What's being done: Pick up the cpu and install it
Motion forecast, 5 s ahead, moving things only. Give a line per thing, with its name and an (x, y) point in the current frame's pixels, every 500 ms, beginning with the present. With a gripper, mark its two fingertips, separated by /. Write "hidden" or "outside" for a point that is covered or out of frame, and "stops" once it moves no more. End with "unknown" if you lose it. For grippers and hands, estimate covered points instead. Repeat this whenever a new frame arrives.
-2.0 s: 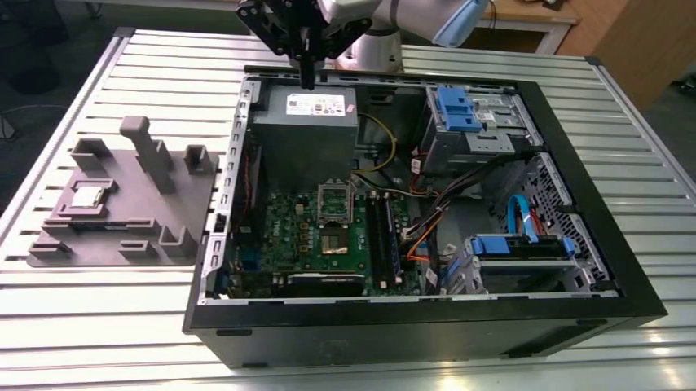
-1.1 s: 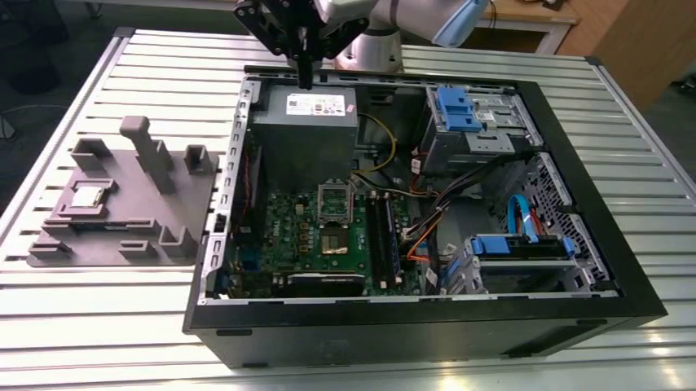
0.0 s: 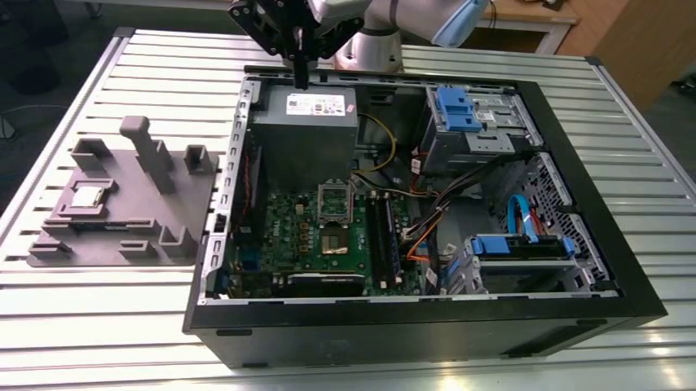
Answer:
gripper: (304, 89)/(304, 89) (291, 90)/(291, 90) (290, 90)/(290, 90) (288, 90)/(288, 90) (287, 90)/(287, 90) (286, 90)/(286, 90) stops

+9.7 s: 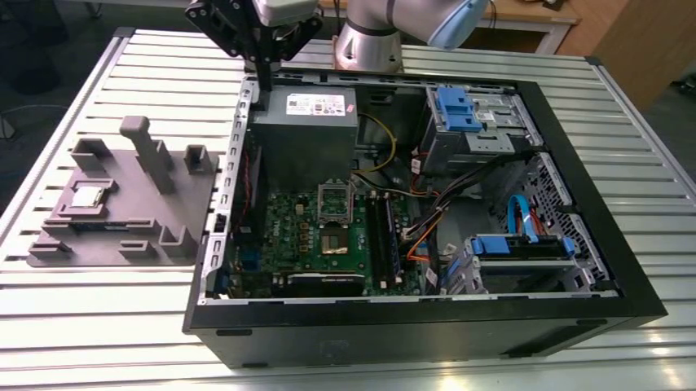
gripper: (270, 91)/(270, 91) (269, 91)/(269, 91) (268, 91)/(268, 91) (267, 92)/(266, 92) (265, 92)/(265, 92) (263, 92)/(263, 92) (261, 92)/(261, 92) (259, 92)/(259, 92) stops

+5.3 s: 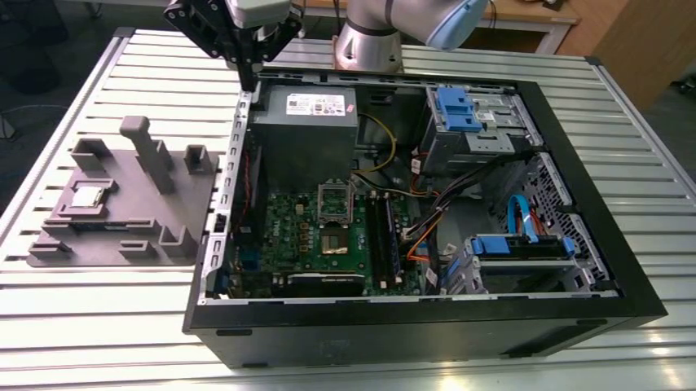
gripper: (254, 93)/(254, 93) (252, 93)/(252, 93) (251, 93)/(250, 93) (249, 93)/(249, 93) (248, 93)/(247, 93) (246, 93)/(246, 93) (245, 93)/(245, 93) (244, 93)/(243, 93) stops

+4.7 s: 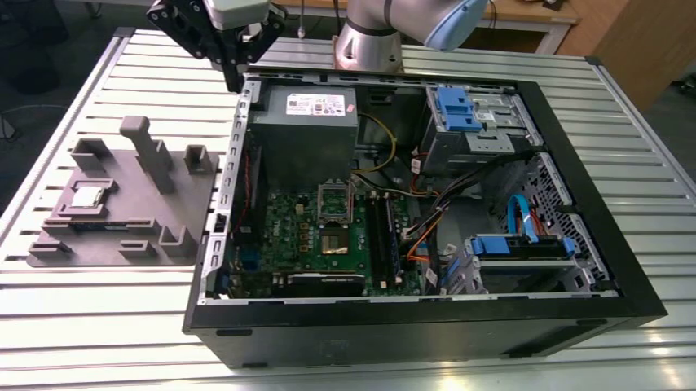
gripper: (240, 94)/(240, 94) (238, 94)/(238, 94) (235, 94)/(235, 94) (233, 95)/(233, 95) (230, 95)/(230, 95) (228, 95)/(228, 95) (225, 96)/(225, 96) (223, 96)/(223, 96) stops

